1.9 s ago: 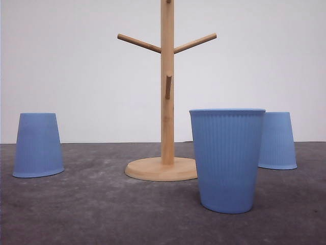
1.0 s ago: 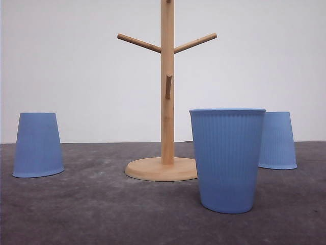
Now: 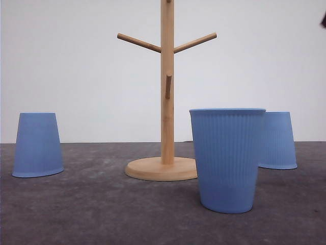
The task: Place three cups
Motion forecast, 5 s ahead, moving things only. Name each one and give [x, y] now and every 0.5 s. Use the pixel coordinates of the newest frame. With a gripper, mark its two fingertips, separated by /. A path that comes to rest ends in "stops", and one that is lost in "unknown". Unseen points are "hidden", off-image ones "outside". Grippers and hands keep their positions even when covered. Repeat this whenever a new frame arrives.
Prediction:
blue ribbed cup: [38, 146] [38, 146] [38, 146] [38, 146] [46, 143] [46, 144] [45, 145] [46, 145] [46, 144] [41, 131] [41, 120]
left gripper: outside [6, 34]/[1, 37] [21, 54]/[0, 68] [53, 93]/[5, 108] [72, 132]/[21, 141] [71, 146]/[22, 151] [71, 148]/[22, 153] [66, 152]/[26, 155] [64, 151]/[28, 154] [59, 139]/[23, 144] [62, 122]/[23, 137]
right gripper: [321, 24]/[325, 28] [293, 30]/[301, 34] [288, 24]/[315, 36] [287, 22]/[320, 36] [286, 21]/[319, 35] [282, 17]/[316, 31] stops

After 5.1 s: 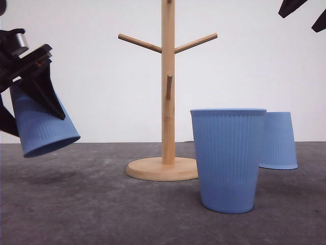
blue ribbed cup: [41, 119] [46, 61] [64, 21] [97, 32] [118, 48] [126, 50] [126, 51] [125, 54] stops
left gripper: [64, 118]/[24, 137] [66, 52]/[35, 83] [81, 7]/[65, 44] [112, 14]/[101, 53] [134, 32]/[123, 71] [144, 32]/[132, 72] [146, 30]/[133, 76] [143, 48]/[126, 100] [89, 55]/[62, 92] [20, 80]/[4, 104] [11, 79]/[0, 102]
right gripper: [281, 16]/[315, 31] [281, 16]/[314, 31] [281, 16]/[314, 31] [281, 16]/[314, 31] [280, 15]/[313, 30] [280, 15]/[313, 30] [280, 15]/[313, 30] [280, 15]/[313, 30] [282, 17]/[315, 33] [295, 28]/[325, 45] [302, 70]/[325, 87]

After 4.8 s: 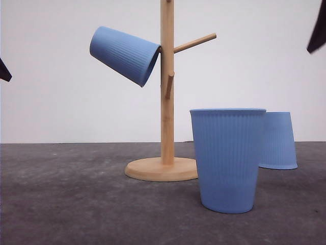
blue ribbed cup: [275, 141] [275, 141] [275, 141] [275, 141] [275, 142] [289, 109] [294, 61] [274, 27] [238, 30] [215, 44] [208, 56]
left gripper: [11, 79]/[0, 102] [11, 79]/[0, 102] [11, 79]/[0, 102] [10, 79]/[0, 102] [10, 79]/[0, 102] [11, 77]/[0, 100] [13, 74]/[0, 98] [15, 72]/[0, 96] stops
right gripper: [309, 52]/[325, 69] [293, 97]/[325, 115] [263, 113]/[302, 126] [256, 139]/[295, 144] [259, 147]/[292, 151] [269, 114]/[303, 126] [272, 56]/[299, 85] [254, 13]/[270, 55] [220, 13]/[231, 56] [198, 28]/[213, 68] [197, 34]/[214, 76]

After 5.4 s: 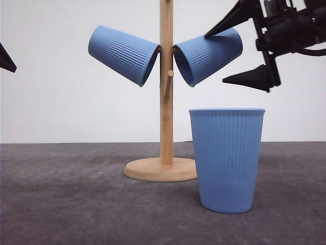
blue ribbed cup: [227, 159] [227, 159] [229, 158] [239, 155] [232, 105] [186, 30] [158, 5] [146, 0] [147, 3] [153, 7] [155, 9]
left gripper: [15, 70]/[0, 94] [15, 70]/[0, 94] [15, 70]/[0, 94] [15, 70]/[0, 94] [36, 33]/[23, 75] [88, 0]/[98, 62] [172, 0]/[184, 54] [214, 0]/[229, 52] [211, 0]/[223, 55] [210, 0]/[221, 48] [206, 0]/[215, 55]
right gripper: [205, 36]/[223, 81] [231, 45]/[263, 89] [236, 97]/[275, 126] [260, 145]/[272, 157] [247, 109]/[258, 122] [193, 57]/[202, 72] [172, 26]/[180, 42] [164, 9]/[172, 24] [169, 8]/[177, 26] [182, 14]/[190, 35] [196, 18]/[206, 48]

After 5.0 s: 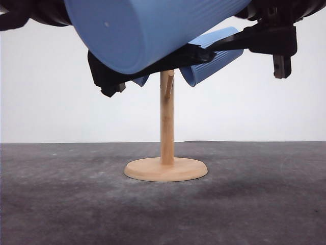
blue ribbed cup: [155, 9] [150, 19] [157, 41] [168, 66] [165, 85] [167, 91] [169, 94] [169, 94] [173, 96] stops
left gripper: [206, 0]/[215, 55] [190, 0]/[190, 70] [194, 20]/[189, 84] [202, 45]/[194, 97] [196, 67]/[191, 113] [196, 72]/[193, 118] [197, 63]/[192, 126] [196, 50]/[195, 112] [201, 42]/[201, 107] [196, 43]/[198, 117] [140, 31]/[141, 66]
right gripper: [196, 18]/[206, 48] [251, 17]/[259, 42] [260, 15]/[268, 38] [259, 12]/[265, 36] [259, 12]/[265, 36] [256, 9]/[262, 34] [256, 9]/[262, 34] [256, 9]/[263, 34] stops

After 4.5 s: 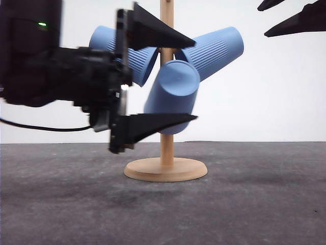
left gripper: [196, 43]/[198, 117] [136, 30]/[137, 63] [94, 33]/[92, 43] [22, 41]/[19, 46] outside outside outside outside outside outside outside
right gripper: [258, 9]/[264, 35] [258, 9]/[265, 34] [276, 35]/[286, 53] [309, 36]/[319, 49] outside outside outside outside outside outside outside

